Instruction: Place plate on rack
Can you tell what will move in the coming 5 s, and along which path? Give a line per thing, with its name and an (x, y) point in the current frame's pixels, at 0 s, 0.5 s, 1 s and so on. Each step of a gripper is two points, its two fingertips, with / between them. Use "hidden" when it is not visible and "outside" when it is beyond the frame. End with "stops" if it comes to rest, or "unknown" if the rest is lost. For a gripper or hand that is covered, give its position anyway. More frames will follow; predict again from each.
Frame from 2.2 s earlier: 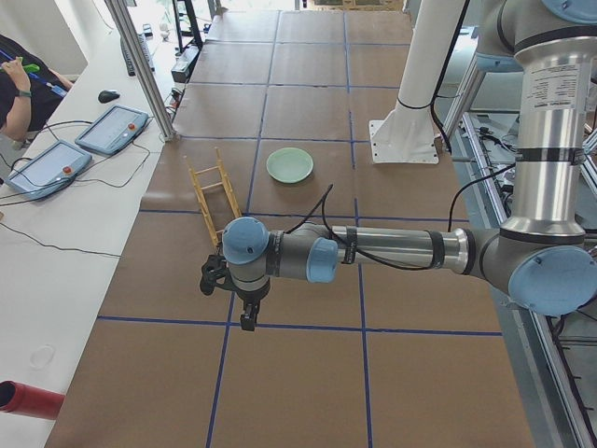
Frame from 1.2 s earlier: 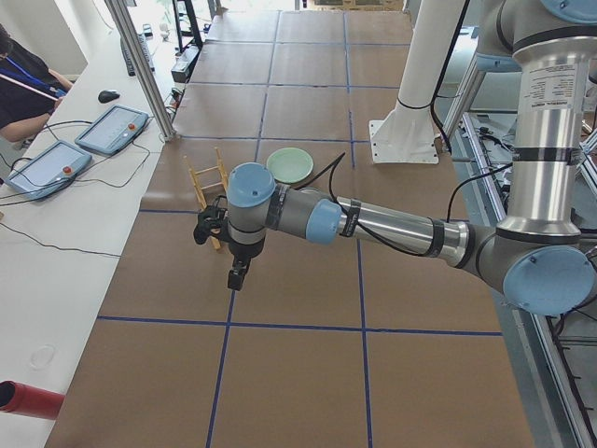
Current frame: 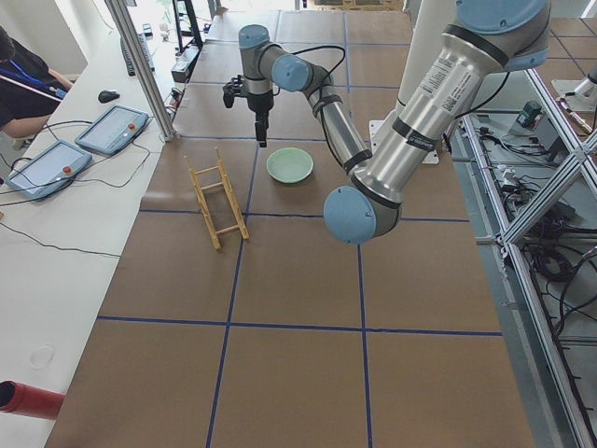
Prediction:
robot's left gripper: (263, 148)/(266, 130) (286, 134)/(284, 118) (292, 141)/(289, 128) (291, 151)/(287, 139) (287, 157)/(284, 144) (286, 158)/(282, 147) (286, 156)/(284, 148) (286, 156)/(284, 148) (286, 156)/(285, 149) (286, 153)/(286, 151) (287, 148)/(287, 147)

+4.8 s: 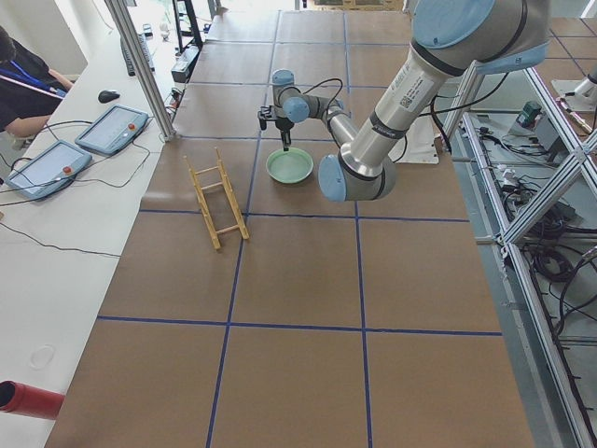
light green plate: (289, 165) (285, 157) (281, 148) (277, 142) (273, 143) (269, 144) (269, 142) (269, 139) (246, 137) (209, 134) (185, 133)
robot's left gripper: (286, 151)/(286, 151) (289, 140)/(289, 139) (288, 132)/(288, 132) (265, 115)/(265, 115) (259, 113)/(259, 112) (265, 116)/(265, 116) (271, 121)/(271, 120) (275, 115)/(275, 114) (251, 103)/(251, 103) (208, 102)/(208, 102) (191, 108)/(191, 108)

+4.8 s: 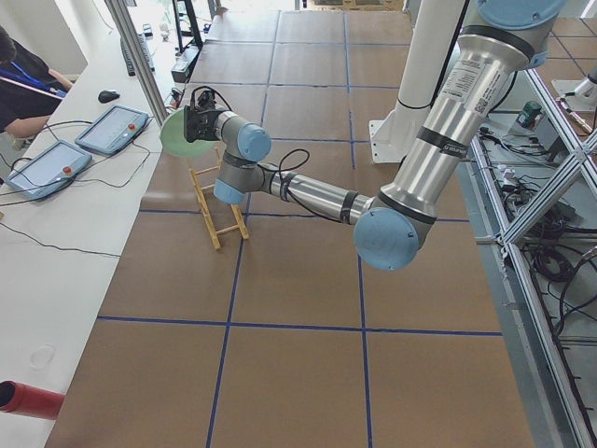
light green plate: (188, 133) (182, 134) (183, 137) (188, 140) (194, 143) (197, 149) (201, 155) stops
robot's left gripper: (194, 107)/(194, 107) (188, 109)/(188, 108) (190, 111)/(190, 111) (193, 115)/(194, 115) (199, 119)/(199, 118) (202, 126)/(202, 125) (205, 130)/(205, 130) (205, 135)/(205, 134) (204, 141)/(204, 129) (203, 149)/(202, 122) (197, 158)/(200, 131)

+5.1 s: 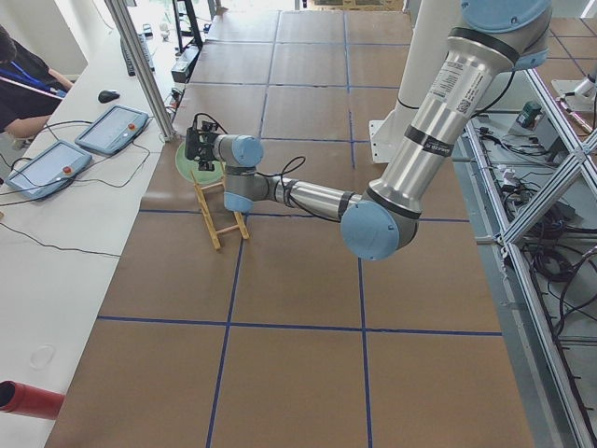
robot's left gripper: (196, 160)/(199, 133) (194, 182)/(202, 158) (204, 223)/(216, 199) (210, 261)/(226, 240) (229, 288)/(244, 263) (246, 307)/(255, 278) (263, 326)/(270, 294) (258, 332)/(264, 299) stops

